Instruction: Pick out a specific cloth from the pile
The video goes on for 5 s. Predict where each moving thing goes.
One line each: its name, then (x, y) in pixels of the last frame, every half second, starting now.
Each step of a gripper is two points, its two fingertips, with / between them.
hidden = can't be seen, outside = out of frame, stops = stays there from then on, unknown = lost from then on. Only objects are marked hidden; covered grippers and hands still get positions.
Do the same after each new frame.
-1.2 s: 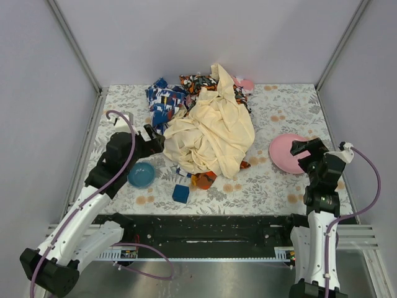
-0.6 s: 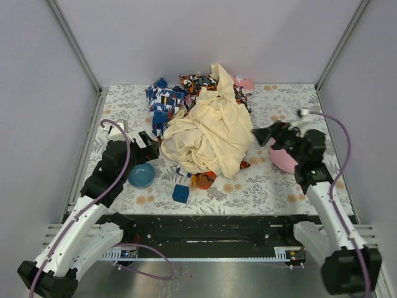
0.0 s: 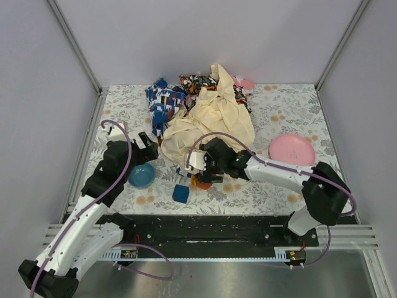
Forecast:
gray cloth: hidden hidden hidden (205, 132) (205, 132) (205, 132) (206, 134) (205, 128) (196, 107) (199, 118) (217, 152)
cream cloth: (211, 129) (209, 123) (208, 111) (210, 92) (210, 86) (211, 89) (212, 89) (213, 89) (214, 89) (216, 91) (220, 92)
orange camouflage cloth: (208, 166) (205, 159) (201, 140) (198, 112) (200, 102) (203, 103) (203, 103) (205, 104) (208, 107) stops
blue and white patterned cloth: (166, 110) (166, 110) (163, 107) (158, 104) (156, 106) (149, 112) (149, 112) (150, 113) (154, 114) stops
black, orange and white patterned cloth: (214, 92) (214, 92) (214, 90) (215, 89) hidden hidden hidden hidden (243, 110) (245, 109) (246, 108)
left gripper: (141, 133)/(156, 146) (139, 132)/(154, 145) (140, 132)/(153, 146) (149, 130)/(160, 144) (171, 124)/(179, 139) (195, 114)/(202, 133) (203, 123)/(208, 135) (200, 128)/(201, 131) (190, 112)/(190, 115) (195, 120)/(194, 123) (212, 150)/(212, 153)
right gripper: (200, 173)/(200, 183) (197, 170)/(198, 176) (193, 145)/(194, 149) (194, 101)/(195, 104) (206, 77)/(207, 80) (212, 79)/(213, 82) (215, 79)/(215, 83) (216, 80)/(217, 84) (218, 82)/(219, 89) (217, 81)/(224, 94) (242, 108)/(253, 115)

